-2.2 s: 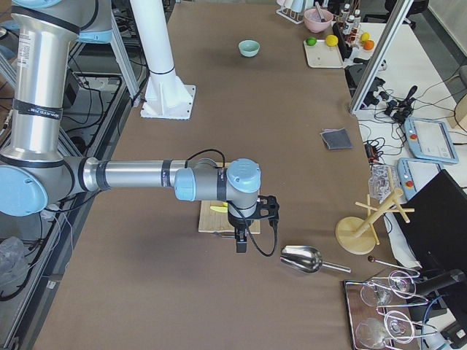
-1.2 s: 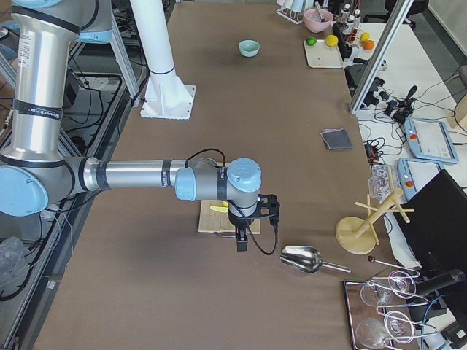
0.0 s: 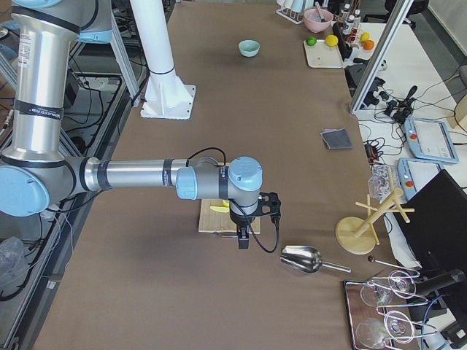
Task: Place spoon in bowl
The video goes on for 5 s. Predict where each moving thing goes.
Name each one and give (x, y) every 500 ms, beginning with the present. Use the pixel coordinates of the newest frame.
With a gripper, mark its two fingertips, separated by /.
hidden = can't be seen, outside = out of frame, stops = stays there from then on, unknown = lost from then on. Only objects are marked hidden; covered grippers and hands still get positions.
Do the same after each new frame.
light green bowl: (249, 48) (249, 48) (249, 48) (249, 48) (249, 48) (249, 48) (250, 49) (252, 50) (253, 59) (255, 77) (255, 91)
robot's left gripper: outside outside outside (265, 4)/(262, 8) (261, 27)/(258, 31) (258, 41)/(254, 46) (253, 47)/(251, 51) (251, 49)/(251, 50) (258, 55)/(258, 55) (258, 76)/(258, 76) (255, 92)/(255, 93)
robot's right gripper: (241, 220)/(242, 245) (242, 215)/(244, 240) (246, 204)/(250, 228) (246, 189)/(252, 213) (246, 175)/(250, 198) (244, 172)/(249, 195) (244, 172)/(248, 195) (244, 172)/(248, 194) (250, 166)/(253, 188) (247, 159)/(249, 178) (244, 157)/(247, 175)

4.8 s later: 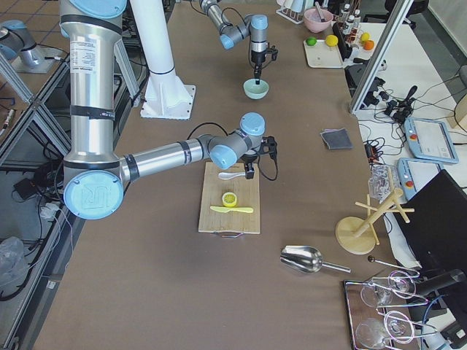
light green bowl: (256, 89) (254, 95) (252, 99) (252, 99) (252, 100) (252, 101) hidden hidden hidden (252, 101) (252, 101)
white spoon: (233, 175) (233, 175) (233, 175) (233, 175) (233, 175) (233, 175) (240, 156) (249, 132) (254, 109) (257, 96) hidden
robot's left gripper: (256, 89)/(256, 90) (254, 94)/(254, 95) (253, 95)/(253, 96) (253, 95)/(252, 96) (253, 93)/(252, 97) (254, 90)/(252, 96) (254, 75)/(252, 80) (255, 57)/(252, 61) (256, 49)/(253, 54) stops
robot's right gripper: (244, 158)/(247, 176) (243, 157)/(247, 175) (242, 162)/(245, 179) (241, 167)/(244, 181) (240, 170)/(243, 180) (241, 173)/(241, 176) (246, 161)/(247, 164) (257, 126)/(257, 129) (260, 103)/(259, 105) (263, 97)/(262, 99) (266, 93)/(259, 102)

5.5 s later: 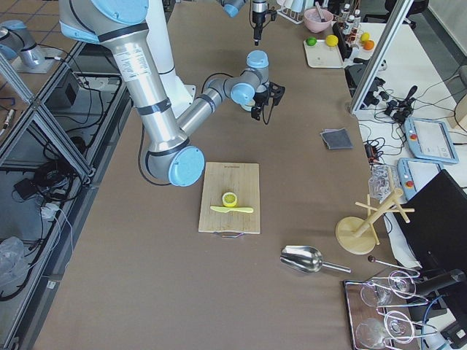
robot's left gripper: (258, 43)/(255, 48) (263, 23)/(259, 28) (265, 5)/(260, 9) outside/(257, 3) outside/(254, 4) outside/(254, 3) stops
robot's right gripper: (266, 105)/(258, 119) (265, 143)/(260, 160) (255, 182)/(254, 202) (254, 218)/(256, 243) (257, 219)/(259, 244) (258, 218)/(261, 244) (258, 218)/(261, 243) (258, 218)/(260, 243) (258, 217)/(260, 242) (258, 213)/(261, 238) (258, 213)/(260, 238)

